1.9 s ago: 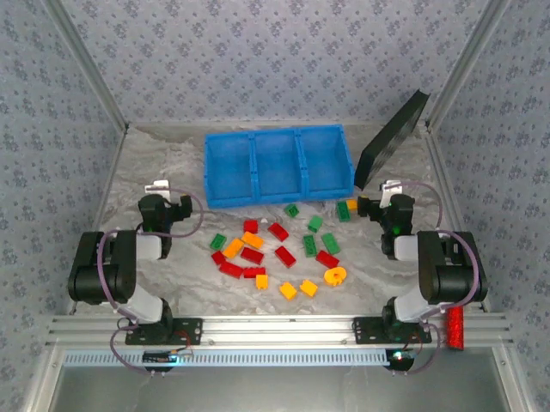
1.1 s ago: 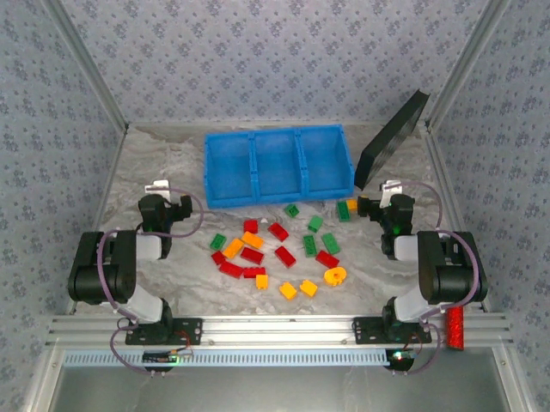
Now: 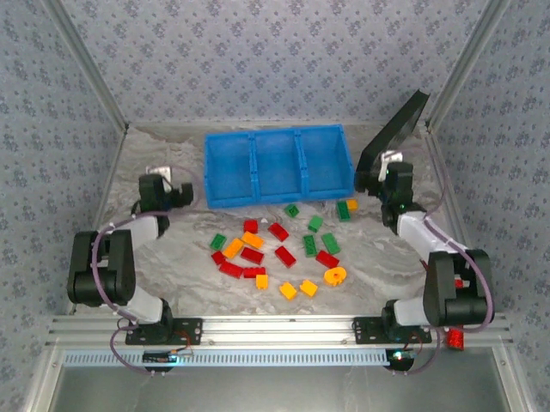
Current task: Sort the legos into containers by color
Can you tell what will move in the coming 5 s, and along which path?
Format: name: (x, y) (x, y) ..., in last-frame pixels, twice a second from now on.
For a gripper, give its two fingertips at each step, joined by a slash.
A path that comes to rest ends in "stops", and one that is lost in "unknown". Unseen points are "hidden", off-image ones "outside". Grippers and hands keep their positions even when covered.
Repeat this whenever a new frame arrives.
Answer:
long green brick: (343, 211) hidden hidden hidden (339, 215) hidden (317, 169) (319, 178) stops
robot's left gripper: (156, 189)/(185, 186) (155, 147)/(187, 147) (159, 157)/(191, 157) (158, 162)/(190, 163) (154, 164)/(187, 166) (152, 164)/(185, 167) (152, 167)/(185, 170) (153, 168)/(186, 171) (157, 165)/(190, 166) (152, 139)/(186, 139) (148, 145)/(183, 144)
robot's right gripper: (363, 174)/(394, 175) (337, 200)/(365, 202) (332, 217)/(354, 218) (335, 213)/(348, 213) (334, 213)/(343, 212) (322, 165)/(330, 164) (316, 170)/(324, 169) (318, 166)/(331, 164) (348, 197)/(367, 196) (348, 208)/(366, 209) (347, 200)/(359, 201)

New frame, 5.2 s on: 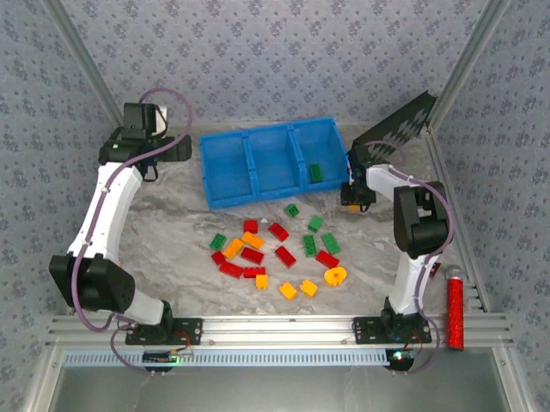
small orange brick: (353, 205) (348, 208) hidden hidden hidden (277, 185) stops
robot's left gripper: (148, 146)/(183, 146) (145, 150)/(180, 150) (131, 157)/(167, 155) (129, 180)/(165, 175) (165, 229)/(196, 219) (212, 224)/(240, 221) (237, 223)/(262, 222) (241, 227)/(262, 227) (245, 226)/(258, 226) (211, 172)/(225, 170) (210, 175)/(222, 173)
robot's right gripper: (347, 202)/(357, 202) (342, 205)/(350, 204) (303, 166)/(311, 164) (264, 169)/(271, 166) (263, 178)/(273, 173) (264, 174)/(275, 169) (293, 151)/(313, 145) (323, 187)/(347, 184) (329, 219)/(352, 220) (323, 223)/(344, 226) (315, 224)/(335, 227)

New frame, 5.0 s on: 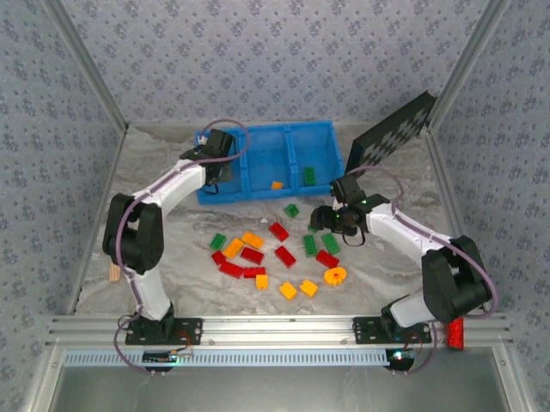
small green brick: (315, 223) hidden (315, 223) (315, 223) (315, 221) hidden hidden hidden (315, 162) stops
long green brick: (309, 245) (309, 245) (309, 245) (309, 245) (309, 245) (309, 245) (309, 245) (309, 245) (309, 245) (309, 245) (296, 237)
robot's left gripper: (210, 175)/(222, 173) (215, 185)/(227, 183) (213, 184)/(229, 181) (206, 161)/(226, 157) (189, 157)/(210, 152) (145, 171)/(171, 165) (137, 173)/(167, 171) (140, 173)/(171, 172) (148, 170)/(179, 170) (153, 170)/(183, 170) (156, 166)/(186, 166)
robot's right gripper: (315, 224)/(335, 227) (313, 228)/(333, 231) (309, 224)/(328, 227) (306, 221)/(324, 225) (309, 220)/(318, 221) (311, 174)/(320, 173) (306, 168)/(314, 166) (307, 168)/(323, 165) (320, 203)/(340, 198) (320, 250)/(342, 245) (322, 248)/(337, 245)

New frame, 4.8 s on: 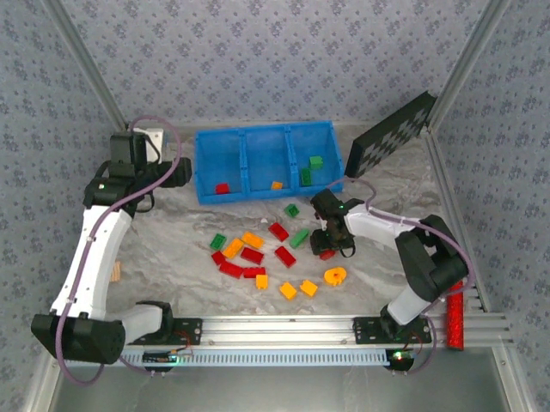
robot's left gripper: (154, 166)/(184, 165) (156, 166)/(186, 166) (156, 166)/(186, 166) (156, 166)/(186, 166) (155, 166)/(185, 165) (153, 167)/(184, 166) (153, 168)/(185, 168) (153, 168)/(185, 167) (170, 173)/(201, 175) (250, 209)/(277, 219) (303, 240)/(329, 249)
robot's right gripper: (319, 249)/(336, 246) (323, 248)/(336, 245) (324, 247)/(336, 244) (321, 237)/(330, 235) (311, 196)/(319, 194) (311, 159)/(320, 157) (312, 156)/(323, 154) (311, 164)/(327, 162) (332, 230)/(356, 232) (361, 267)/(382, 279) (369, 260)/(389, 275)

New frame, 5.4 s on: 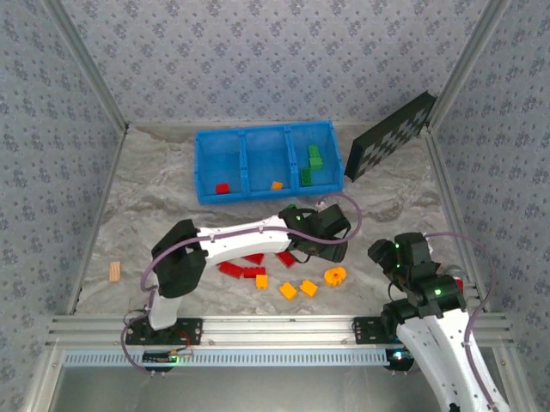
long red brick: hidden hidden (330, 248) hidden hidden hidden hidden hidden (220, 173) stops
round orange lego piece: (335, 276) (335, 276) (335, 276) (335, 276) (335, 276) (335, 276) (332, 273) (329, 271) (323, 250) (300, 176) (271, 173)
robot's left gripper: (313, 243)/(337, 251) (321, 249)/(338, 254) (321, 247)/(330, 249) (308, 220)/(315, 221) (217, 154)/(225, 153) (209, 159)/(216, 158) (219, 154)/(226, 153) (218, 157)/(230, 157) (207, 139)/(221, 138) (150, 156)/(169, 152) (138, 176)/(161, 172)
robot's right gripper: (376, 249)/(393, 267) (375, 247)/(392, 266) (368, 244)/(384, 260) (357, 259)/(372, 276) (346, 270)/(360, 289) (337, 263)/(350, 284) (334, 265)/(347, 287) (328, 264)/(340, 282) (325, 255)/(333, 265) (296, 159)/(307, 162) (264, 170)/(274, 166)

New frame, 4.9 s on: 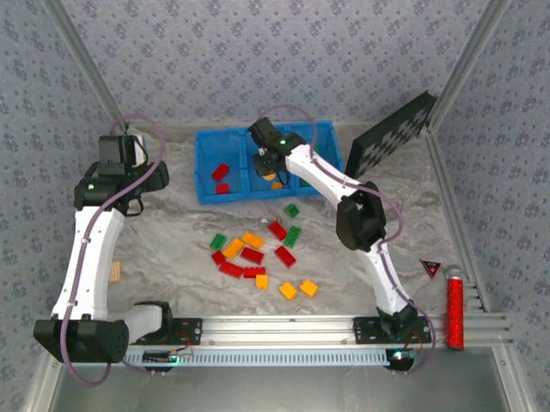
robot's left gripper: (137, 177)/(160, 172) (142, 176)/(165, 172) (143, 176)/(166, 172) (144, 177)/(169, 172) (149, 179)/(174, 174) (151, 178)/(176, 174) (152, 175)/(178, 170) (152, 172)/(179, 169) (154, 172)/(180, 168) (159, 171)/(186, 168) (165, 171)/(192, 169)
robot's right gripper: (263, 167)/(273, 163) (265, 177)/(279, 172) (262, 174)/(279, 167) (296, 247)/(316, 235) (299, 288)/(319, 275) (302, 294)/(318, 283) (311, 273)/(320, 269) (280, 166)/(288, 163) (262, 165)/(270, 160) (260, 169)/(273, 161) (269, 201)/(288, 191)

